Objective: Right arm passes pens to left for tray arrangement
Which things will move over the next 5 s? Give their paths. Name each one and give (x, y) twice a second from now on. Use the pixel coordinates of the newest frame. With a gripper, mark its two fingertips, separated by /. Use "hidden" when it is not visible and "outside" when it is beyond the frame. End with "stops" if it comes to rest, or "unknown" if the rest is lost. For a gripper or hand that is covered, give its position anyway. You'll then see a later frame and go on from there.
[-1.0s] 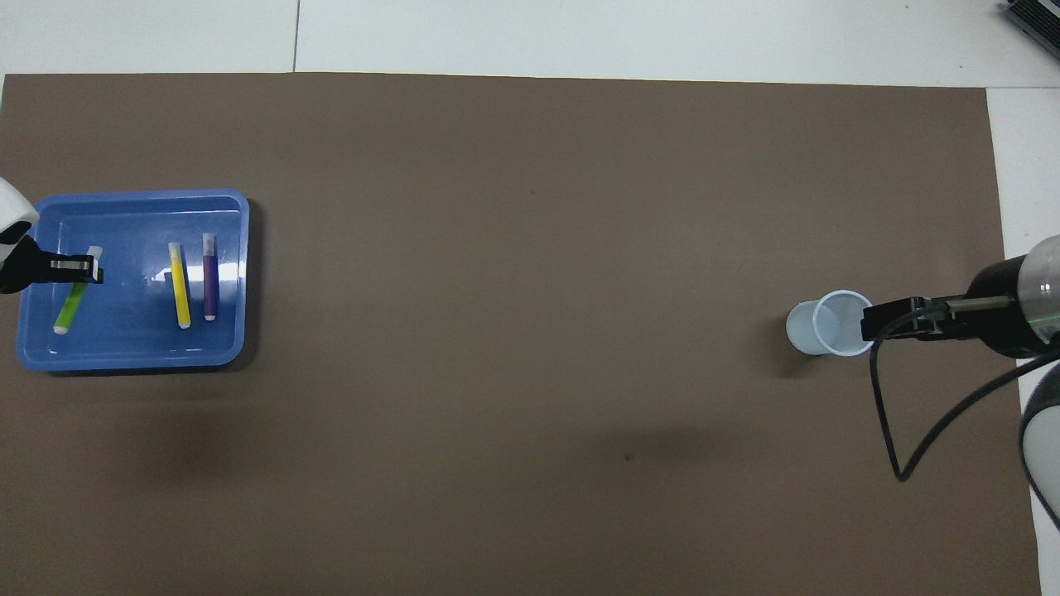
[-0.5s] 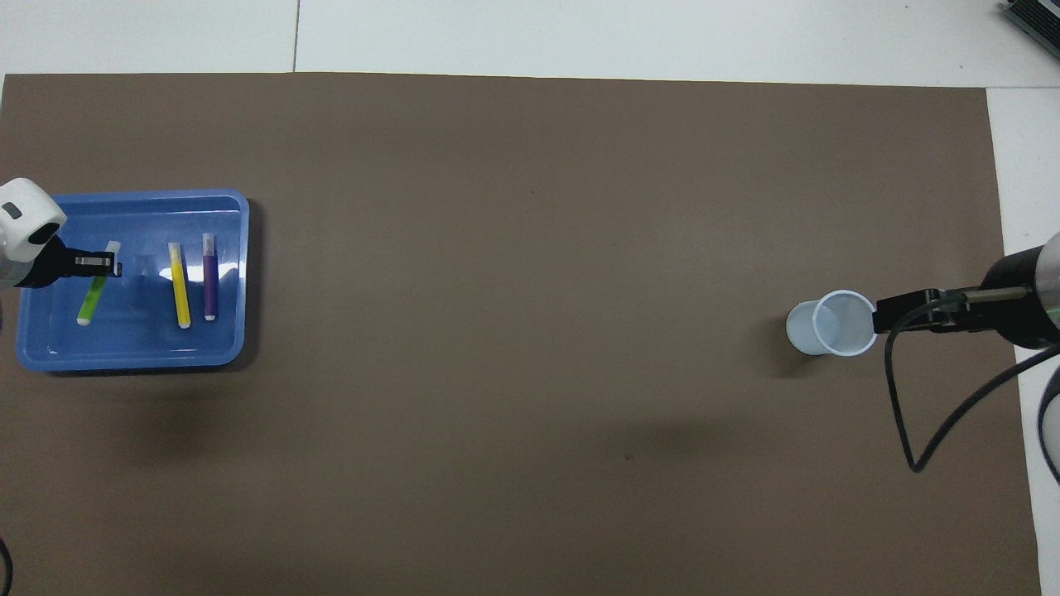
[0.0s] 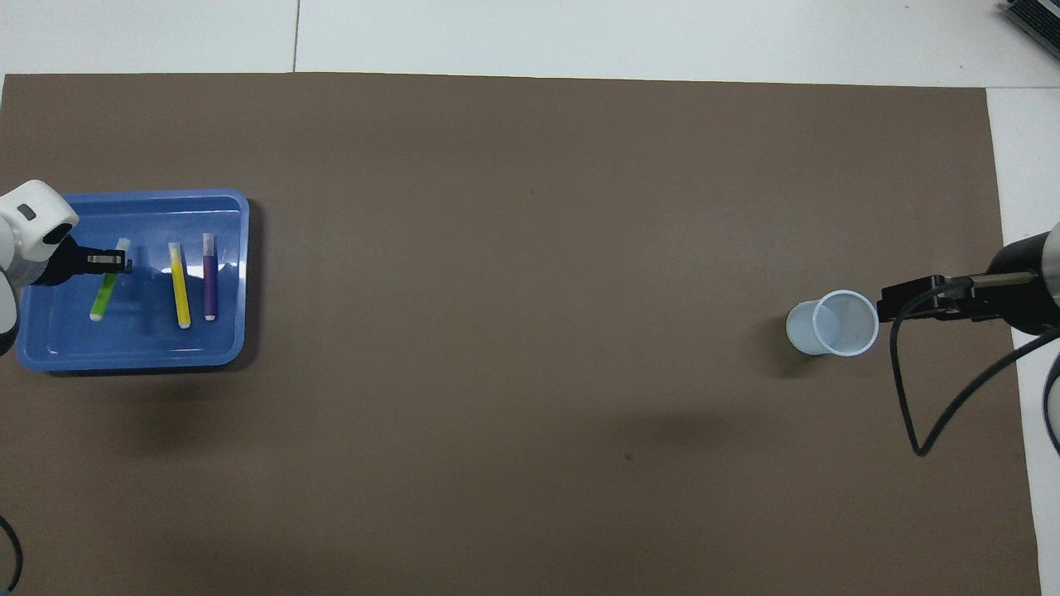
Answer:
green pen: (109, 280) (123, 275) (125, 272) (134, 273) stops
robot's left gripper: (135, 261)/(124, 261) (134, 259)/(123, 259) (134, 257)/(121, 257) (139, 257)/(114, 257) (144, 256)/(107, 256) (145, 256)/(104, 256) (144, 257)/(101, 256) (119, 260)/(73, 259) (77, 254)/(15, 252) (59, 244)/outside (81, 245)/(2, 241)

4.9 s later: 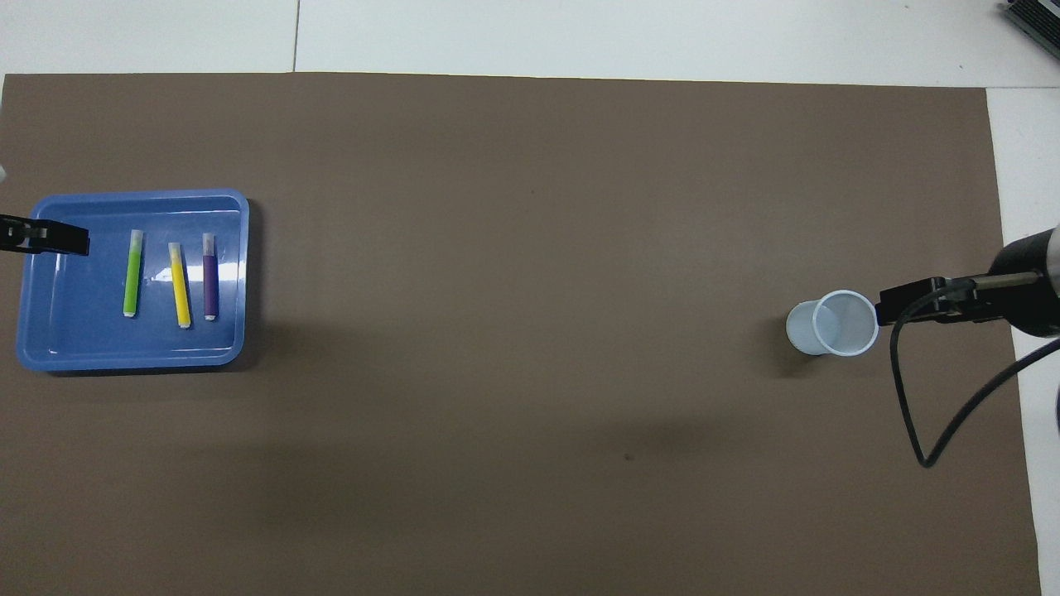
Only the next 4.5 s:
robot's left gripper: (76, 244)/outside (93, 255)/(14, 251) (79, 263)/outside (32, 264)/outside (6, 257)/outside (18, 256)/outside (51, 265)/outside (77, 275)/outside (84, 274)/outside (87, 275)/outside

